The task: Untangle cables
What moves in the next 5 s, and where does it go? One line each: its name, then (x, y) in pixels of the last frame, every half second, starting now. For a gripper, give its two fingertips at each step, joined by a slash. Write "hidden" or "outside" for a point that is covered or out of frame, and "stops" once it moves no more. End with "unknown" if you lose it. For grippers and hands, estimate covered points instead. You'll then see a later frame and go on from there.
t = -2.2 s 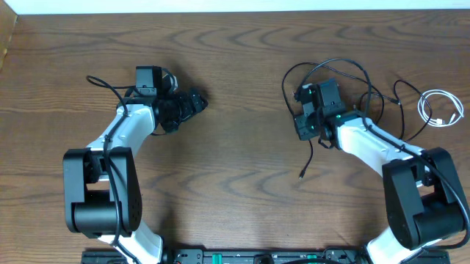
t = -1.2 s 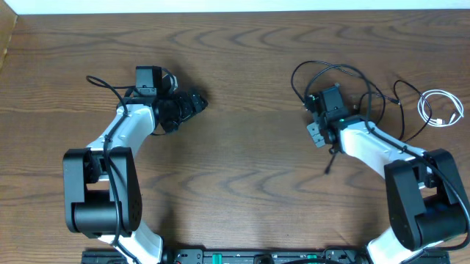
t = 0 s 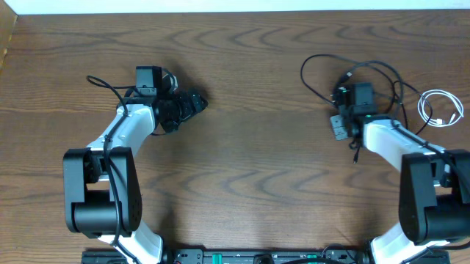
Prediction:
robot's left gripper: (185, 116)/(207, 102) (194, 112)/(201, 108) (182, 116)/(207, 104) stops
robot's right gripper: (346, 121)/(346, 121) (316, 129)/(318, 128) (301, 124)/(329, 114) (301, 124)/(329, 114) (301, 124)/(329, 114) (304, 114)/(335, 102) (320, 105)/(358, 84) (329, 113)/(372, 89) (324, 166)/(360, 148) (319, 202)/(351, 186) (318, 203)/(349, 186)

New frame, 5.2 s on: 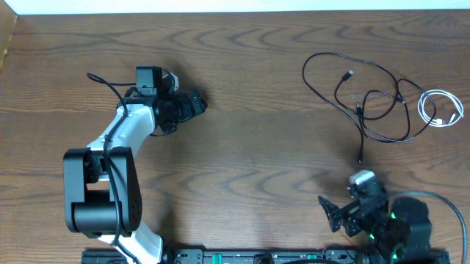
robot's right gripper: (321, 197)/(353, 179) (331, 179)/(369, 161) (343, 158)/(390, 140) (343, 148)/(391, 134) (335, 156)/(376, 142) stops

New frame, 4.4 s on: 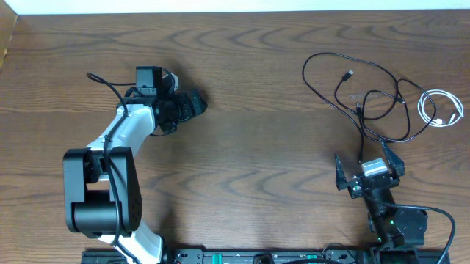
robot's left gripper: (182, 116)/(207, 104) (182, 116)/(207, 104) (172, 100)/(200, 89) (152, 93)/(183, 83) (146, 89)/(180, 87) (152, 137)/(184, 136) (152, 166)/(184, 164) (147, 174)/(180, 172) (137, 155)/(174, 153) (131, 150)/(169, 148) (131, 150)/(169, 147)

